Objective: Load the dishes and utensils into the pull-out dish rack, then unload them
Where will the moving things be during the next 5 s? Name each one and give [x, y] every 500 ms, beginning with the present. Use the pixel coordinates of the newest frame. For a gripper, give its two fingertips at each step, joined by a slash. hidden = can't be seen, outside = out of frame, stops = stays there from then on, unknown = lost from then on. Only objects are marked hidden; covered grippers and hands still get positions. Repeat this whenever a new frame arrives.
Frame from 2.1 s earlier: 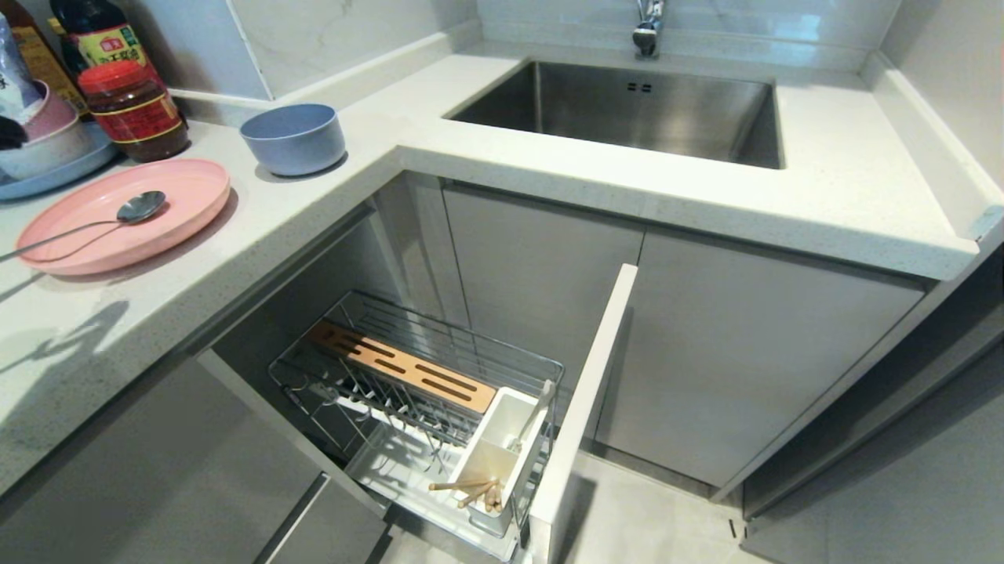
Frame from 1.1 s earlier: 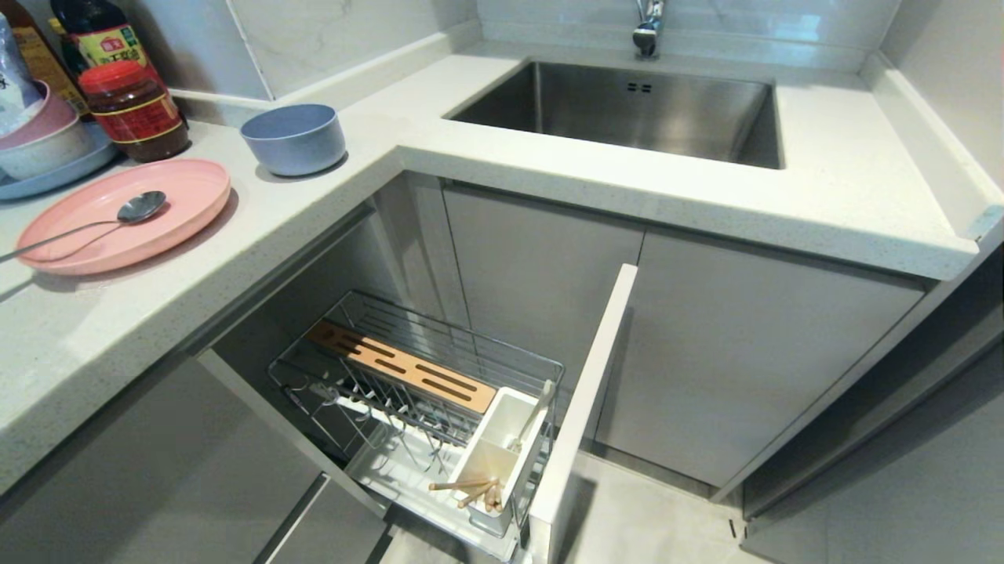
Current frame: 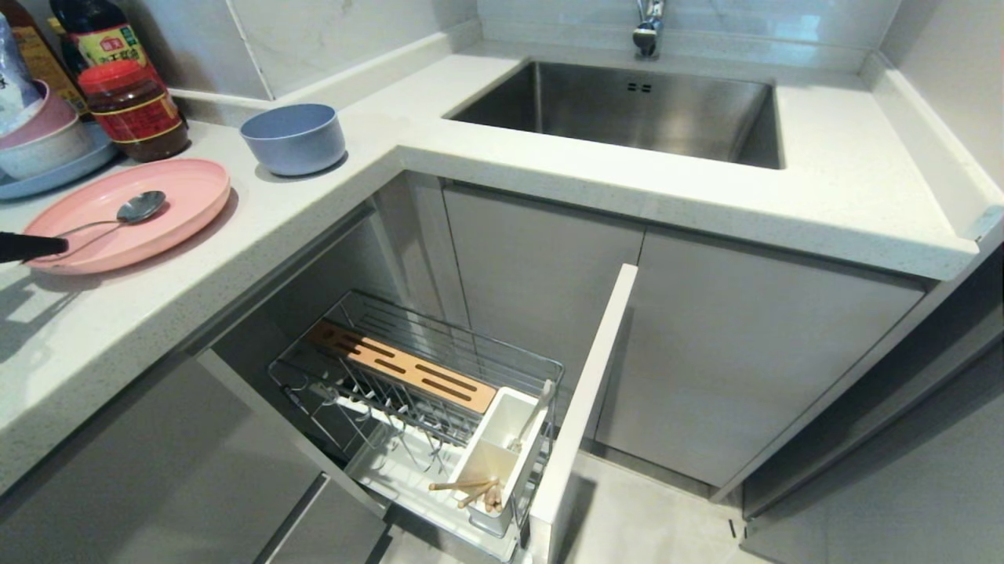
metal spoon: [91, 226] [90, 225] [89, 224] [88, 226] [86, 226] [56, 190] [69, 117] [179, 152] [329, 262] [411, 349] [443, 406]
robot's left gripper: [19, 246]/[77, 256] [41, 245]/[109, 259] [46, 248]/[116, 263] [55, 252]/[109, 263] [80, 258]/[83, 258] [63, 232]/[66, 232] [48, 126]/[51, 124] [205, 145]/[207, 142] [353, 280]/[357, 278] [432, 371]/[436, 369] [452, 420]/[456, 419]

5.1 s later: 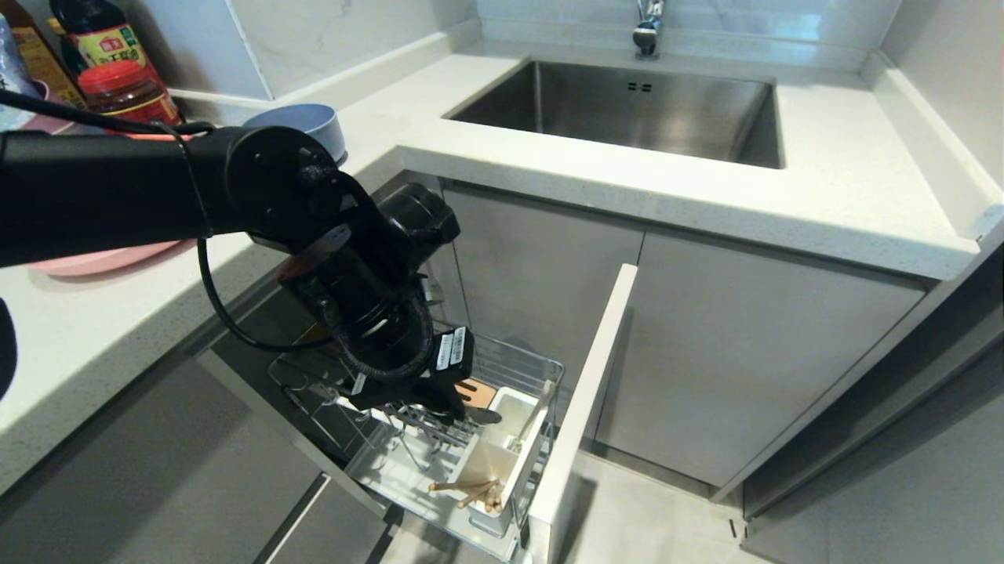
metal spoon: [447, 414] [459, 424] [472, 423] [475, 424] [481, 426] [489, 430] [503, 438] [514, 443] [521, 443] stops
robot's left gripper: [454, 424]/[458, 423] [466, 439]/[470, 438] [481, 438]/[484, 437] [484, 435]/[487, 434] [490, 435]/[493, 434] [492, 438]/[494, 438] [491, 440]/[493, 439] [471, 443]/[514, 433] [456, 424]/[516, 408] [457, 375]/[458, 374] [362, 279]/[363, 278]

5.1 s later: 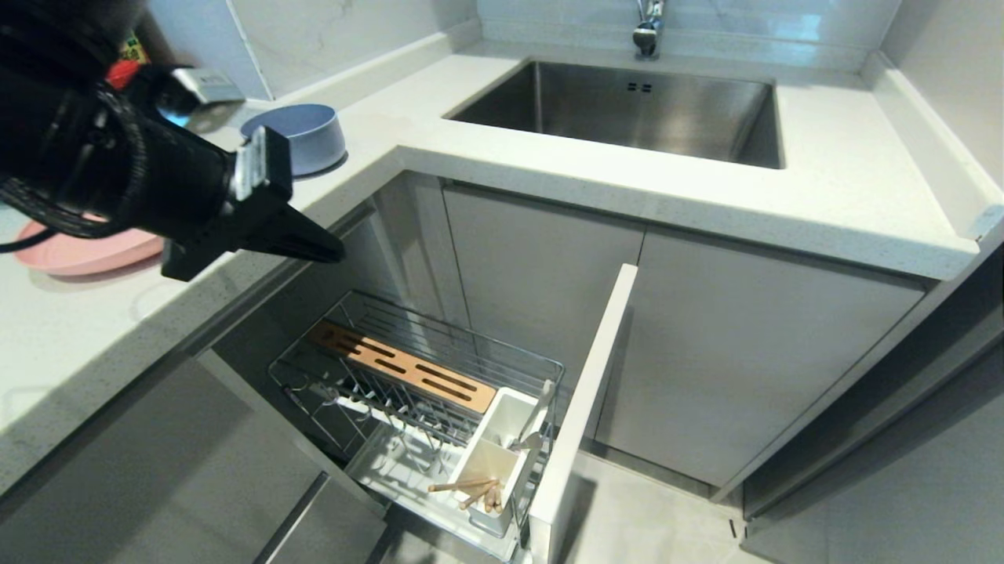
blue bowl: [293, 139] [293, 139] [293, 139] [294, 139] [296, 138] [295, 133] [293, 133] [292, 132] [291, 122] [290, 110] [289, 99]
robot's left gripper: [344, 261]/[345, 260] [270, 99]/[272, 99] [300, 114]/[316, 113] [288, 109]/[350, 106] [296, 129]/[371, 129] [303, 141]/[383, 143] [312, 145]/[379, 148] [343, 145]/[346, 145] [329, 135]/[331, 135] [252, 56]/[255, 56] [322, 35]/[325, 34]

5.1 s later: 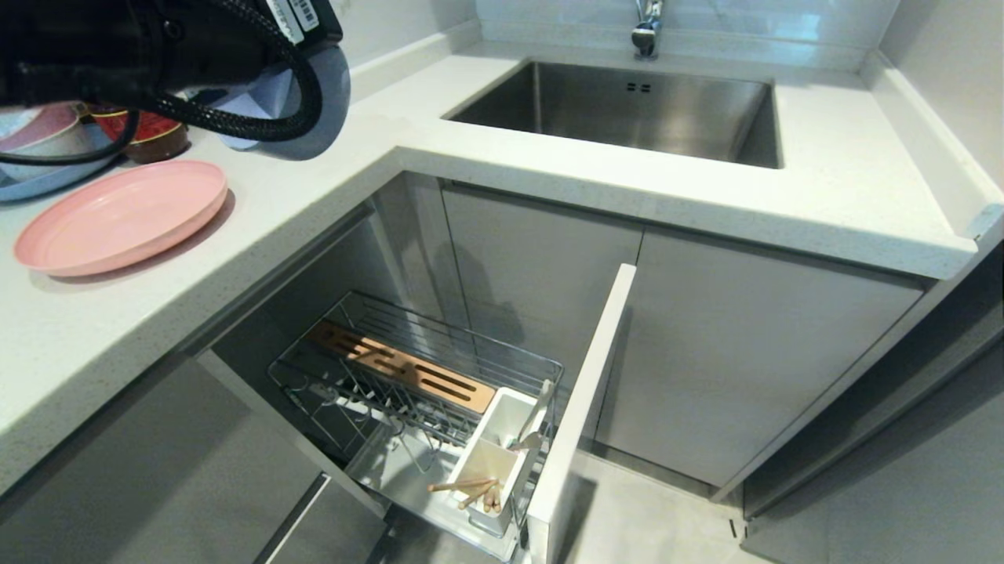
blue bowl: [289, 97] [371, 204] [450, 295] [458, 303] [463, 318] [470, 328] [477, 334] [481, 340] [483, 341] stops
robot's left gripper: [335, 43]/[338, 41] [412, 154]/[414, 152] [471, 250]/[473, 248] [470, 265]/[471, 263] [472, 282]/[473, 281] [485, 302]/[486, 301] [489, 305]/[490, 303] [491, 313]/[492, 311] [493, 317]/[494, 316] stops

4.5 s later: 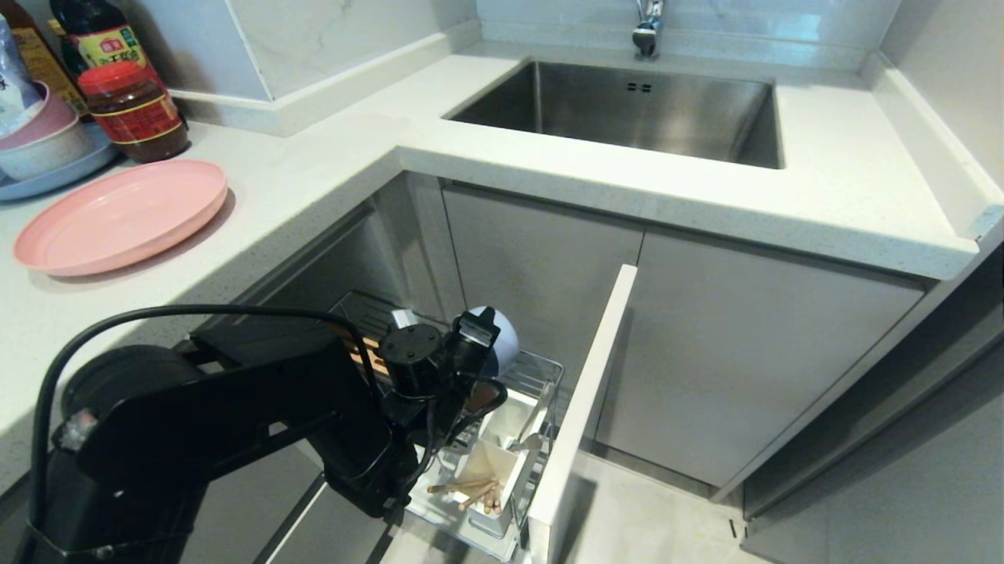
robot's left gripper: [494, 320]/[494, 318] [494, 324]/[495, 322] [488, 332]/[501, 308] [482, 338]/[511, 300] [470, 350]/[516, 315] [493, 333]/[495, 332] [477, 350]/[478, 350] [456, 316]/[457, 315] [421, 225]/[422, 224] [304, 94]/[306, 93] [115, 123]/[117, 122]

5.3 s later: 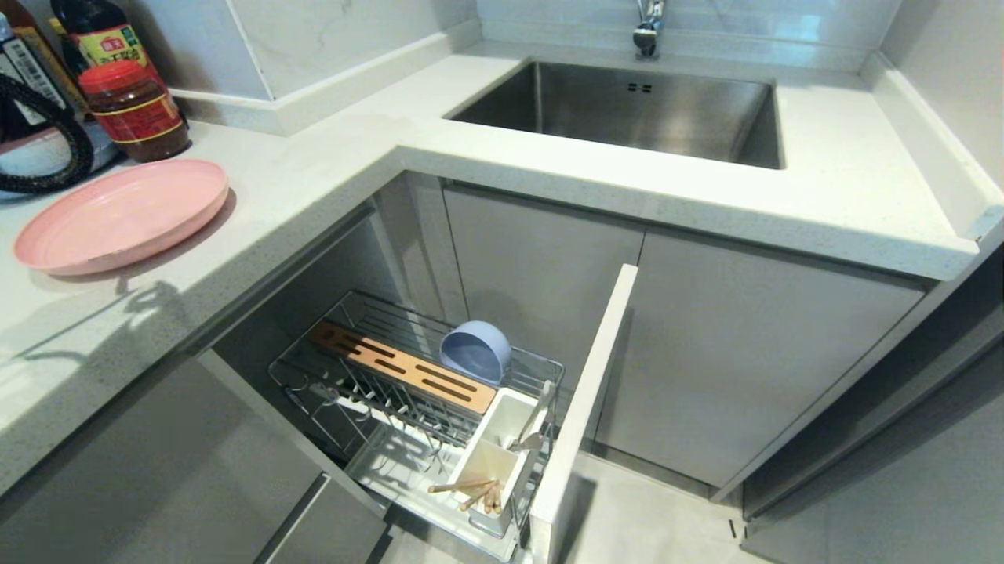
pink plate: [121, 218] [121, 218] [121, 218] [121, 218] [121, 218] [121, 218] [123, 218] [124, 216] [119, 211] [94, 210] [82, 197]
robot's left gripper: [47, 130]/[50, 129] [127, 160]/[129, 160] [157, 180]/[159, 180] [146, 189]/[209, 170] [157, 202]/[241, 174] [170, 205]/[260, 175] [185, 210]/[274, 181] [206, 209]/[263, 192] [225, 199]/[240, 194] [195, 166]/[200, 164] [120, 82]/[123, 80]

